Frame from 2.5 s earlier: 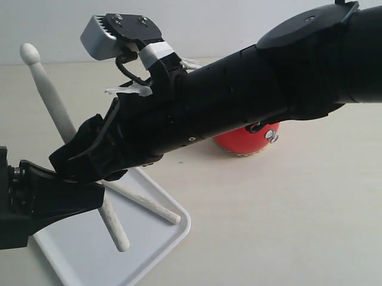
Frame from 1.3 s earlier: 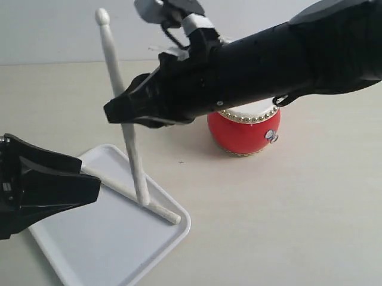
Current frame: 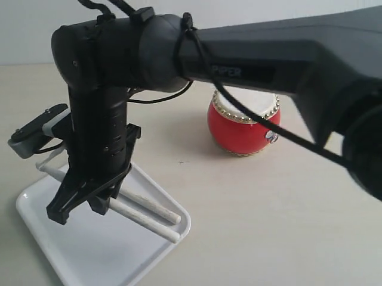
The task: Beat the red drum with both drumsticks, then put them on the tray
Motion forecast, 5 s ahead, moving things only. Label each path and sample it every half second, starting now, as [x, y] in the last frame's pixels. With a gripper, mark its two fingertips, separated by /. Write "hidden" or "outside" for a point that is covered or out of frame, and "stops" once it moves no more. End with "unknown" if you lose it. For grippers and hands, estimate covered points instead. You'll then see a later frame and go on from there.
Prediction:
white wooden drumstick: [109, 203] [109, 202] [109, 202] [109, 204] [110, 213] stops
robot's right gripper: [102, 210]/[109, 201] [92, 204]/[99, 195] [100, 202]/[106, 193] [105, 210]/[112, 202] [102, 217]/[113, 202] [108, 108]/[109, 108] [292, 96]/[292, 95] [352, 104]/[352, 104] [350, 108]/[351, 107] stops

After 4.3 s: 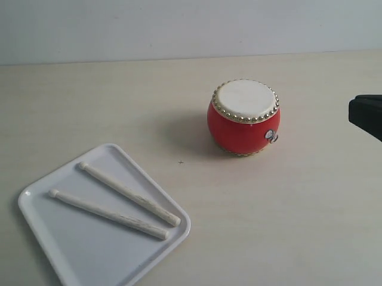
robot's right gripper: [350, 108]/[350, 108] [350, 108]/[350, 108] [350, 108]/[350, 108] [350, 108]/[350, 108] outside outside outside outside outside stops

